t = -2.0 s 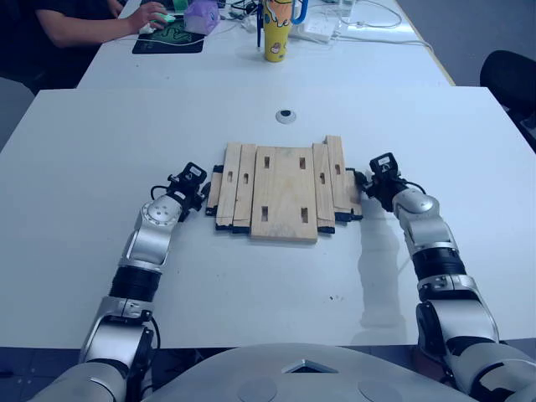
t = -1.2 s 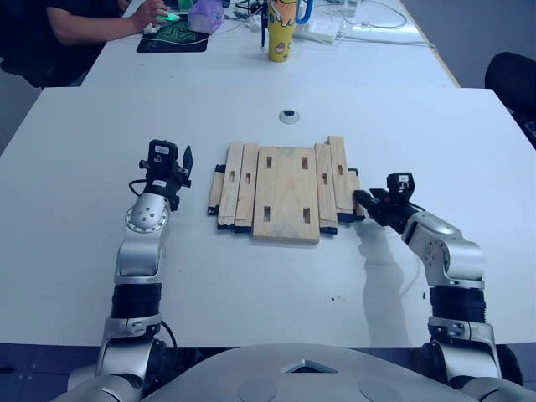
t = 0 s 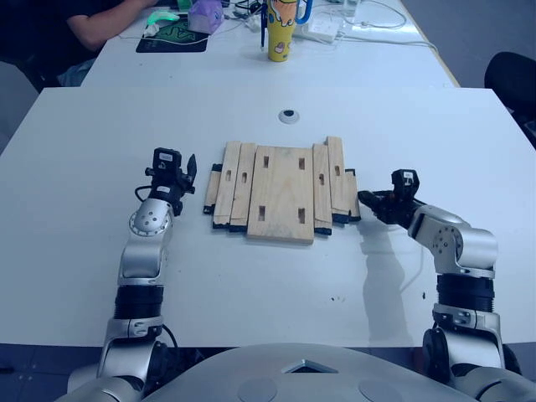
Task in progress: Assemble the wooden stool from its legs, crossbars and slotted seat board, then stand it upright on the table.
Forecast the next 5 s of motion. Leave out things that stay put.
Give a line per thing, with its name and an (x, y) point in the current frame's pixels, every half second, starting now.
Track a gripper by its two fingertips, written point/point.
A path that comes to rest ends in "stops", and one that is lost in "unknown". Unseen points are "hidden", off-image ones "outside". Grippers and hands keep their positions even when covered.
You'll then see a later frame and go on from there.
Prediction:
short wooden crossbar with black ends: (351, 195) (351, 195) (351, 195) (351, 195) (351, 195) (351, 195) (366, 193) (367, 192) (364, 192) (362, 190) (354, 175)
left gripper: (173, 153)/(193, 153) (174, 156)/(193, 156) (174, 157)/(194, 157) (174, 157)/(194, 157) (174, 156)/(194, 156) (174, 156)/(194, 156) (174, 157)/(194, 157) (173, 160)/(193, 160) (173, 160)/(193, 160) (176, 159)/(197, 159) (195, 151)/(217, 148)
right gripper: (358, 193)/(371, 192) (338, 193)/(352, 190) (353, 176)/(366, 174) (348, 189)/(363, 187) (353, 188)/(367, 188) (347, 196)/(361, 193) (363, 194)/(379, 188) (363, 191)/(380, 186) (360, 193)/(376, 189) (358, 198)/(369, 193) (352, 185)/(362, 182)

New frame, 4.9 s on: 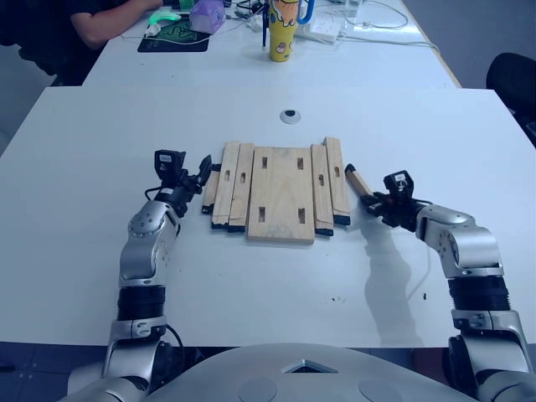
short wooden crossbar with black ends: (363, 188) (320, 121) (294, 164) (291, 168) (293, 178) (267, 152) (226, 147) (223, 156) (220, 160) (226, 157) (234, 156)
left gripper: (186, 157)/(210, 154) (229, 126)/(245, 121) (263, 139)/(279, 135) (271, 142)/(282, 141) (281, 150)/(286, 147) (251, 125)/(256, 123) (210, 128)/(217, 126) (207, 140)/(214, 138) (204, 143)/(211, 141) (215, 139)/(222, 138) (229, 137)/(236, 137)
right gripper: (361, 198)/(372, 193) (316, 137)/(325, 137) (291, 178)/(300, 177) (289, 184)/(297, 182) (291, 194)/(300, 191) (307, 203)/(311, 199) (297, 205)/(305, 201) (293, 203)/(303, 200) (292, 203)/(302, 200) (288, 204)/(299, 200) (285, 207)/(296, 201)

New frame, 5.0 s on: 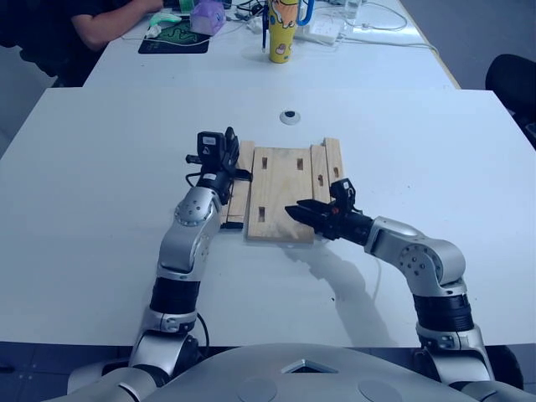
short wooden crossbar with black ends: (234, 156) (233, 161) (234, 148) (236, 138) (234, 136) (230, 145) (226, 157) (211, 92) (196, 102) (194, 111) (187, 111)
long slotted wooden leg: (224, 184) (224, 184) (216, 182) (211, 181) (206, 180) stops
long slotted wooden leg: (240, 184) (240, 184) (238, 173) (237, 165) (237, 160) (238, 158) (240, 157) (238, 160) (239, 160) (238, 161) (234, 178)
left gripper: (229, 137)/(236, 137) (224, 146)/(230, 146) (228, 133)/(234, 134) (233, 124)/(239, 126) (231, 122)/(239, 124) (226, 136)/(233, 140) (223, 152)/(229, 157) (204, 95)/(214, 99) (190, 104)/(199, 108) (188, 114)/(197, 117) (180, 115)/(189, 118)
right gripper: (285, 207)/(296, 201) (284, 212)/(297, 207) (280, 209)/(293, 204) (274, 206)/(288, 201) (270, 206)/(284, 200) (271, 206)/(284, 201) (271, 206)/(285, 201) (260, 189)/(276, 177) (229, 186)/(241, 172) (213, 192)/(229, 174) (216, 216)/(229, 194)

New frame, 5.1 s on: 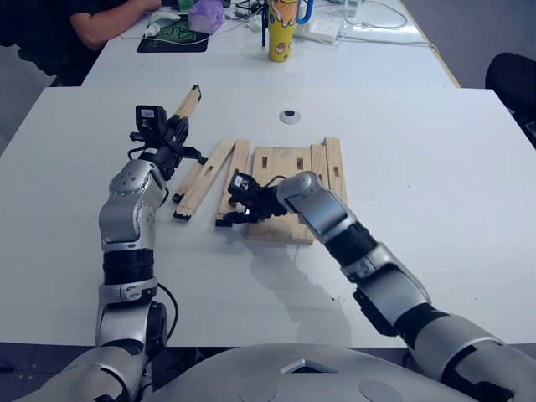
short wooden crossbar with black ends: (185, 111) (211, 118) (237, 126) (240, 123) (227, 113) (217, 106) (226, 112) (221, 126) (214, 147) (218, 157) (214, 169)
long slotted wooden leg: (234, 183) (235, 191) (237, 200) (238, 203) (238, 203) (238, 203) (235, 202) (230, 199) stops
left gripper: (178, 115)/(187, 117) (201, 120)/(210, 123) (225, 125)/(234, 129) (228, 120)/(237, 124) (217, 108)/(227, 111) (209, 100)/(219, 102) (217, 105)/(227, 108) (213, 120)/(222, 122) (206, 142)/(215, 143) (209, 153)/(218, 153) (206, 165)/(214, 165)
right gripper: (218, 221)/(229, 199) (238, 175)/(247, 162) (258, 129)/(265, 125) (265, 148)/(270, 147) (262, 211)/(265, 208) (258, 264)/(260, 260) (244, 254)/(247, 251) (238, 249)/(241, 245) (247, 242)/(250, 238) (252, 229)/(255, 225) (253, 229)/(255, 225)

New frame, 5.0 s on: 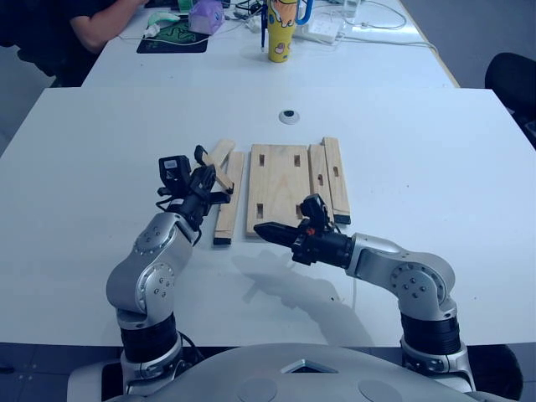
short wooden crossbar with black ends: (214, 169) (214, 168) (216, 168) (219, 168) (224, 168) stops
left gripper: (206, 165)/(214, 165) (204, 165)/(213, 164) (208, 165)/(216, 165) (212, 165)/(220, 165) (219, 164)/(227, 164) (216, 143)/(231, 141) (206, 87)/(216, 86) (214, 47)/(221, 46) (226, 91)/(231, 91) (200, 29)/(206, 28) (195, 43)/(200, 42)

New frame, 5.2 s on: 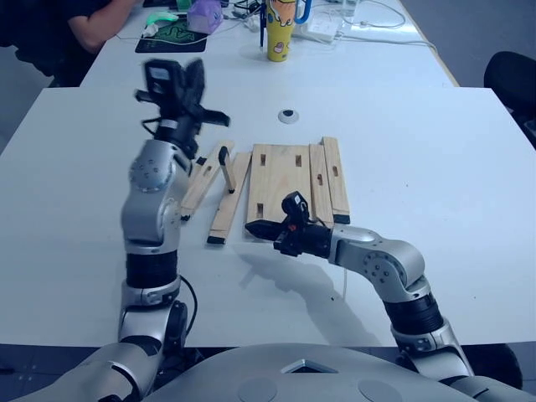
short wooden crossbar with black ends: (227, 169) (228, 169) (229, 170) (229, 160) (221, 112) (213, 64) (242, 88) (246, 100) (249, 116) (278, 122) (307, 128)
long slotted wooden leg: (230, 198) (230, 198) (230, 198) (234, 189) (250, 146) (267, 102) (298, 133) (298, 145) (299, 157) (327, 153) (355, 149)
left gripper: (195, 59)/(201, 59) (203, 114)/(213, 115) (210, 170)/(226, 171) (217, 206)/(237, 210) (224, 171)/(244, 178) (231, 135)/(250, 147) (250, 163)/(263, 179) (249, 176)/(261, 191) (249, 188)/(260, 205) (253, 201)/(265, 220) (258, 214)/(270, 234)
right gripper: (245, 226)/(247, 223) (254, 211)/(259, 207) (264, 196)/(271, 191) (276, 177)/(285, 172) (301, 144)/(306, 138) (325, 111)/(327, 104) (327, 119)/(333, 98) (328, 131)/(330, 116) (330, 133)/(329, 123) (353, 131)/(352, 124) (376, 129)/(374, 126)

